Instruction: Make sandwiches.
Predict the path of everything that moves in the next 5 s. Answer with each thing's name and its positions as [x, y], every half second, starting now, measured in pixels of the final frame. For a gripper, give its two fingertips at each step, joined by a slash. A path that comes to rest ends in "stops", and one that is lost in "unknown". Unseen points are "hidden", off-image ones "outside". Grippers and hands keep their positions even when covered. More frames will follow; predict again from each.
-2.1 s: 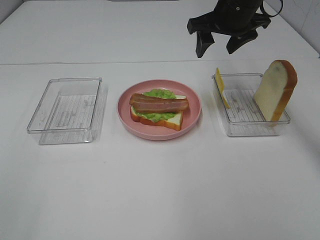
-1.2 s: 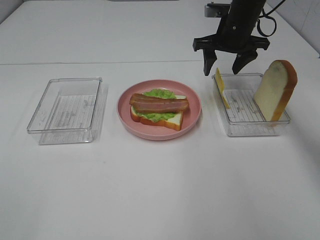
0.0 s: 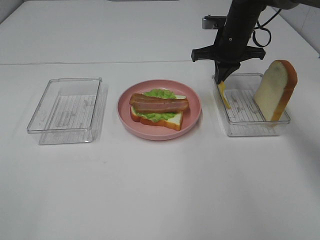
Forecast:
yellow cheese slice: [223, 89] [216, 59] [184, 58] [160, 69] [145, 82] [145, 92] [151, 97] [158, 100] [159, 103] stops
black robot gripper: [218, 83]/[220, 83] [216, 53]/[218, 52] [184, 50]/[187, 50] [160, 61]/[162, 62] [145, 73]/[147, 76] [150, 86]/[153, 88] [157, 91]/[164, 94] [160, 91]/[175, 96] [163, 75]/[189, 85] [202, 64]/[235, 65] [238, 48]/[273, 43]

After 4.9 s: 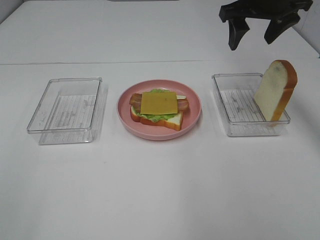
white bread slice: [275, 91] [275, 91] [275, 91] [275, 88] [275, 82] [275, 77] [224, 52] [170, 65] [153, 84] [152, 93] [155, 97]
black robot gripper: [233, 49]/[268, 43] [271, 41]/[308, 43] [268, 57]/[303, 60] [267, 65]/[297, 66] [270, 66]/[294, 64] [273, 66]/[291, 61] [228, 39]/[243, 40] [175, 54]/[188, 59] [158, 73]/[171, 79] [160, 84]/[172, 90] [170, 86]/[188, 93]

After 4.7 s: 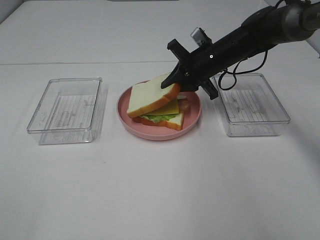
black robot gripper: [162, 87]/[174, 92] [174, 86]/[196, 94] [190, 82]/[221, 91] [239, 72]/[273, 74] [299, 104]/[319, 105] outside outside outside outside outside outside

